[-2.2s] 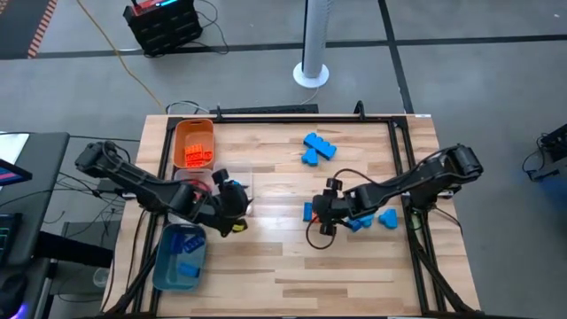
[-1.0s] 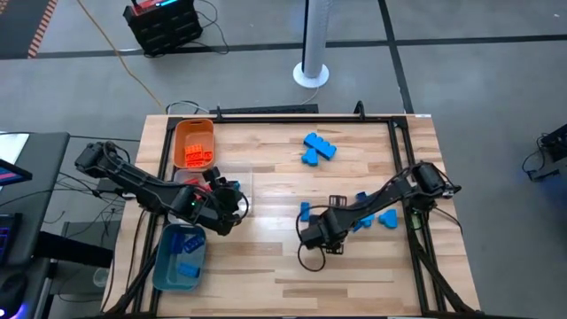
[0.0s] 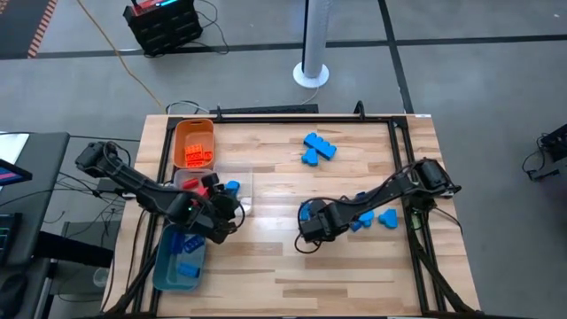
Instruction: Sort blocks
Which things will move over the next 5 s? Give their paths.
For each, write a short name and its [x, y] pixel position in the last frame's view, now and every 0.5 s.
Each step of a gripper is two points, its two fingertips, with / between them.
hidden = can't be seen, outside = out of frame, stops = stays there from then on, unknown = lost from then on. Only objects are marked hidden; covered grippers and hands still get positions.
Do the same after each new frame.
orange block: hidden hidden hidden hidden [282, 226] [280, 224] [277, 222] [274, 219] [256, 207] [233, 190] hidden
robot's left gripper: [237, 191]/[240, 201] [236, 195]/[240, 206] [235, 201]/[239, 212] [240, 204]/[242, 215] [268, 207]/[270, 219] [271, 209]/[271, 225] [273, 211]/[273, 227] [276, 213]/[275, 225] [267, 216]/[267, 226] [220, 161]/[225, 167] [204, 137]/[210, 142]
robot's right gripper: [323, 224]/[332, 215] [323, 224]/[331, 214] [324, 224]/[332, 215] [322, 217]/[323, 212] [288, 222]/[289, 216] [283, 226]/[284, 220] [276, 220]/[277, 213] [273, 222]/[274, 215] [278, 228]/[278, 212] [283, 229]/[285, 212] [288, 237]/[288, 220]

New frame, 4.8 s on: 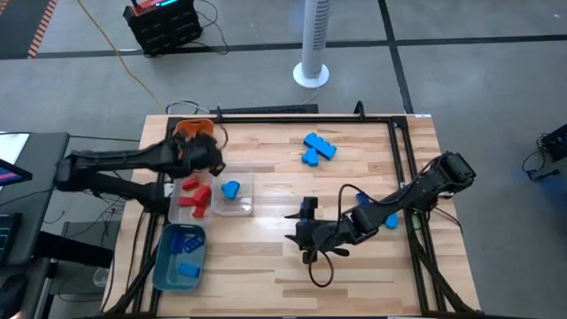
blue rectangular block: [305, 212] hidden hidden hidden hidden hidden [291, 208] [281, 211] [268, 214] [260, 216] [250, 214]
robot's left gripper: [207, 142]/[213, 147] [199, 143]/[205, 147] [199, 141]/[208, 149] [205, 138]/[215, 147] [211, 145]/[219, 156] [215, 153]/[222, 165] [237, 181]/[237, 195] [259, 207]/[256, 223] [270, 209]/[268, 224] [270, 211]/[269, 223] [265, 208]/[265, 216]
robot's right gripper: [285, 234]/[286, 216] [293, 236]/[295, 219] [298, 225]/[302, 210] [298, 210]/[308, 200] [303, 216]/[313, 206] [309, 220]/[314, 213] [299, 208]/[302, 203] [277, 214]/[279, 208] [267, 218]/[269, 211] [263, 219]/[265, 213] [263, 221]/[266, 210]

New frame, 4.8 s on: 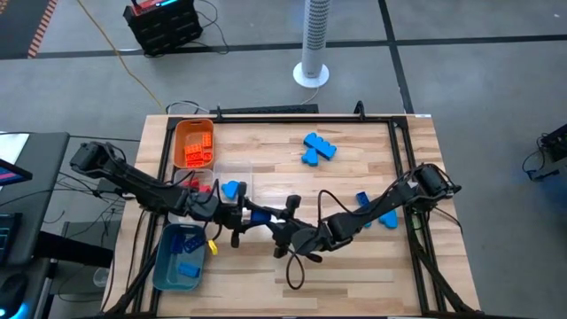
blue rectangular block: [260, 216] [235, 211] hidden hidden hidden [195, 259] stops
blue rectangular block: [363, 200] [363, 200] [363, 200] hidden hidden hidden hidden hidden hidden hidden [271, 197]
robot's left gripper: [270, 211]/[269, 219] [246, 206]/[245, 215] [196, 244]/[197, 251] [185, 248]/[189, 264] [214, 230]/[214, 248] [232, 184]/[241, 201] [242, 182]/[250, 199] [243, 184]/[250, 201] [242, 186]/[249, 203] [250, 189]/[255, 207] [262, 195]/[264, 215]
robot's right gripper: [263, 220]/[265, 212] [273, 219]/[277, 204] [284, 209]/[289, 195] [289, 206]/[294, 192] [315, 185]/[321, 171] [353, 193]/[360, 181] [362, 197]/[372, 188] [356, 203]/[366, 194] [358, 200]/[362, 196] [309, 186]/[311, 181] [280, 197]/[281, 191]

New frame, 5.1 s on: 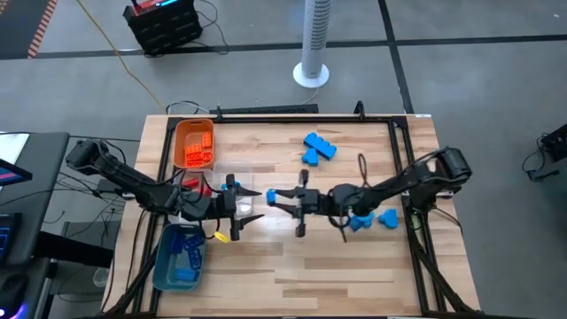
blue rectangular block: [271, 197] [262, 199] [253, 201] [235, 222] [212, 243] [194, 251] hidden hidden hidden hidden hidden
robot's left gripper: [262, 196]/[264, 215] [263, 197]/[264, 214] [263, 201]/[264, 209] [254, 214]/[254, 222] [203, 260]/[202, 266] [172, 248]/[178, 258] [192, 246]/[195, 261] [207, 230]/[210, 245] [211, 223]/[215, 238] stops
robot's right gripper: [272, 201]/[273, 195] [251, 210]/[251, 203] [252, 209]/[253, 198] [298, 212]/[301, 197] [320, 219]/[324, 207] [319, 213]/[323, 201] [319, 200]/[324, 189] [352, 205]/[357, 194] [360, 219]/[364, 206] [363, 225]/[365, 209] [362, 224]/[364, 210]

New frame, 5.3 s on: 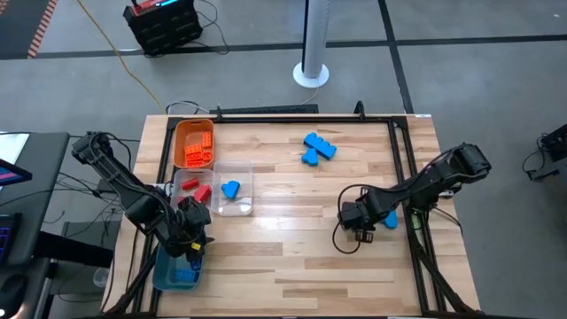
light blue three-lobed block: hidden hidden [295, 191] [276, 196] [266, 193] [274, 169] [293, 132] [300, 127] stops
robot's left gripper: [211, 225]/[214, 240] [217, 214]/[221, 230] [244, 202]/[247, 220] [258, 189]/[263, 206] [260, 185]/[265, 204] [255, 168]/[263, 185] [224, 165]/[232, 180] [220, 168]/[228, 184] [222, 172]/[230, 188] [226, 181]/[232, 197] [226, 182]/[230, 199]
robot's right gripper: [361, 220]/[362, 214] [343, 208]/[345, 201] [295, 192]/[297, 183] [274, 188]/[277, 179] [261, 195]/[263, 186] [252, 174]/[254, 168] [249, 175]/[250, 169] [284, 162]/[287, 155] [316, 158]/[323, 148] [325, 156]/[332, 143] [323, 155]/[332, 139]

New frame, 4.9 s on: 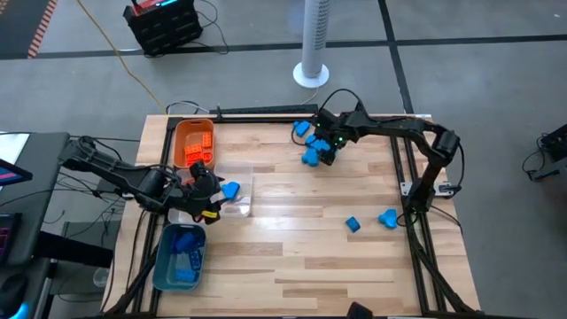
long light blue block: [320, 145] [319, 147] [318, 147] [316, 147] [315, 147] [313, 147] [309, 148] [305, 158] [299, 173] [293, 188] [288, 201]
light blue three-lobed block: [310, 157] [309, 157] [308, 157] [307, 158] [307, 158] [303, 161] [301, 164] stops
robot's left gripper: [226, 181]/[231, 198] [226, 184]/[230, 201] [226, 184]/[230, 201] [242, 190]/[243, 208] [246, 190]/[247, 208] [239, 191]/[241, 209] [237, 191]/[238, 209] [237, 191]/[238, 209] [241, 193]/[242, 211] [256, 184]/[254, 201] [266, 194]/[263, 210]
robot's right gripper: [323, 156]/[333, 140] [324, 162]/[332, 146] [336, 156]/[340, 149] [332, 152]/[334, 147] [321, 156]/[327, 143] [318, 158]/[327, 142] [315, 164]/[322, 149] [315, 162]/[320, 150] [322, 164]/[325, 152] [304, 197]/[303, 183] [299, 213]/[296, 198]

